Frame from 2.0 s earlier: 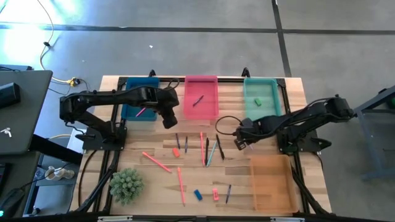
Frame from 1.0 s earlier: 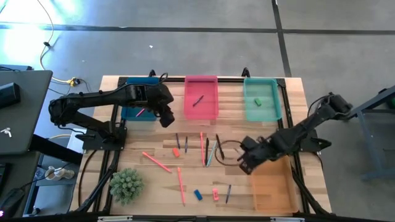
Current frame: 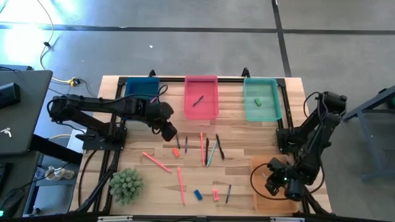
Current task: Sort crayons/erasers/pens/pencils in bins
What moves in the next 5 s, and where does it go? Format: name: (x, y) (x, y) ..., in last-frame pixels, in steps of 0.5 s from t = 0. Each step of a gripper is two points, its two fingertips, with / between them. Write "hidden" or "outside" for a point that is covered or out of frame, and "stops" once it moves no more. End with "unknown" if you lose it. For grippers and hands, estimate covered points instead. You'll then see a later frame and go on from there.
dark gray crayon: (178, 141) hidden hidden hidden hidden hidden hidden hidden hidden hidden (194, 94)
robot's left gripper: (171, 127)/(174, 130) (172, 133)/(175, 136) (172, 137)/(176, 141) (171, 139)/(178, 142) (172, 140)/(179, 142) (173, 139)/(180, 141) (175, 138)/(179, 139) (178, 138)/(179, 138) (181, 136)/(182, 136) (189, 115)/(189, 115) (195, 93)/(195, 93)
robot's right gripper: (268, 181)/(268, 181) (271, 179)/(271, 179) (270, 180)/(272, 178) (269, 181)/(273, 178) (269, 178)/(273, 175) (269, 177)/(273, 174) (270, 177)/(274, 174) (270, 175)/(274, 172) (271, 175)/(275, 172) (267, 169)/(271, 166) (258, 159)/(263, 156)

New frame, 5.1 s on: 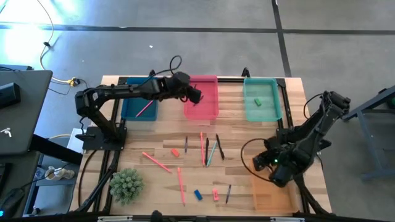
dark gray crayon: (193, 91) (194, 92) (197, 97) hidden hidden (206, 112) stops
robot's left gripper: (194, 90)/(194, 90) (194, 89)/(195, 89) (198, 96)/(198, 96) (197, 102)/(198, 102) (195, 104)/(195, 104) (194, 104)/(197, 106) (191, 96)/(195, 98) (182, 109)/(185, 111) (171, 120)/(174, 123) (164, 124)/(167, 126) (160, 121)/(162, 123)
robot's right gripper: (256, 156)/(261, 154) (246, 140)/(251, 139) (242, 133)/(247, 132) (241, 129)/(246, 128) (240, 130)/(245, 128) (240, 130)/(245, 128) (237, 130)/(242, 127) (223, 132)/(226, 128) (217, 132)/(219, 127) (216, 138)/(219, 133) (218, 149)/(222, 145)

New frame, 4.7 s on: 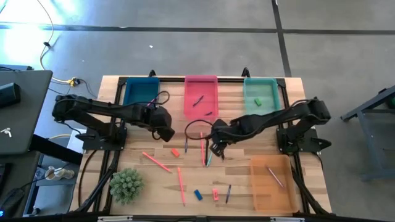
black pen: (220, 147) (220, 147) (220, 147) hidden hidden hidden (223, 144) (234, 141) (246, 141) (256, 153) (261, 165)
robot's left gripper: (163, 126)/(165, 128) (159, 119)/(161, 121) (158, 119)/(160, 121) (158, 118)/(160, 121) (158, 118)/(160, 121) (159, 120)/(160, 123) (159, 120)/(160, 123) (159, 119)/(160, 122) (158, 118)/(160, 120) (161, 116)/(165, 120) (168, 115)/(172, 118)
robot's right gripper: (216, 143)/(220, 138) (219, 152)/(223, 148) (220, 154)/(225, 151) (220, 155)/(225, 152) (222, 155)/(224, 154) (224, 154)/(225, 153) (228, 153)/(229, 153) (234, 145)/(235, 145) (252, 149)/(253, 149) (262, 162)/(263, 161) (267, 174)/(268, 174)

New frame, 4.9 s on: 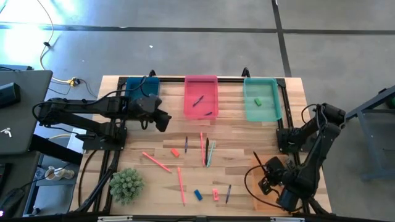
black pen: (260, 164) (264, 169) (267, 173) (270, 178) stops
robot's left gripper: (168, 114)/(171, 117) (176, 122)/(179, 125) (179, 128)/(182, 131) (182, 126)/(185, 129) (182, 136)/(186, 138) (182, 137)/(186, 139) (182, 139)/(186, 141) (183, 138)/(187, 141) (184, 140)/(188, 142) (183, 139)/(185, 141) (184, 141)/(184, 141)
robot's right gripper: (265, 173)/(267, 172) (272, 188)/(272, 187) (274, 185)/(275, 184) (278, 187)/(279, 186) (274, 188)/(279, 185) (269, 185)/(273, 183) (259, 165)/(263, 164) (257, 161)/(262, 159) stops

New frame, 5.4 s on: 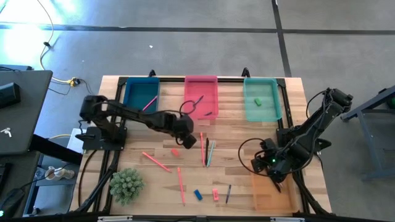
blue crayon: hidden hidden hidden (195, 97) hidden hidden hidden (200, 112) stops
robot's left gripper: (188, 134)/(188, 134) (198, 109)/(199, 109) (195, 95)/(195, 95) (197, 96)/(197, 96) (198, 101)/(198, 101) (194, 103)/(195, 104) (193, 103)/(195, 104) (186, 97)/(189, 98) (177, 112)/(179, 115) (174, 122)/(176, 125) (167, 118)/(169, 120)
robot's right gripper: (253, 162)/(258, 160) (241, 156)/(246, 155) (231, 135)/(235, 134) (230, 124)/(234, 123) (230, 122)/(235, 121) (231, 122)/(236, 121) (231, 124)/(236, 122) (227, 129)/(230, 125) (223, 132)/(225, 126) (221, 131)/(221, 125) (221, 139)/(219, 134)

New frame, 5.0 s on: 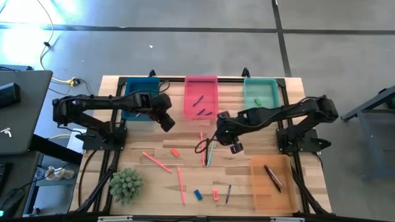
light teal pen: (210, 154) (210, 154) (210, 154) (210, 154) (210, 154) (210, 154) (213, 154) (217, 153) (214, 148) (228, 151) (242, 154)
robot's right gripper: (221, 139)/(219, 134) (216, 146)/(213, 141) (213, 150)/(209, 146) (212, 154)/(208, 150) (213, 154)/(209, 151) (216, 155)/(213, 153) (218, 156)/(217, 155) (221, 155)/(220, 155) (218, 151)/(218, 150) (226, 133)/(226, 132) (244, 143)/(245, 142)

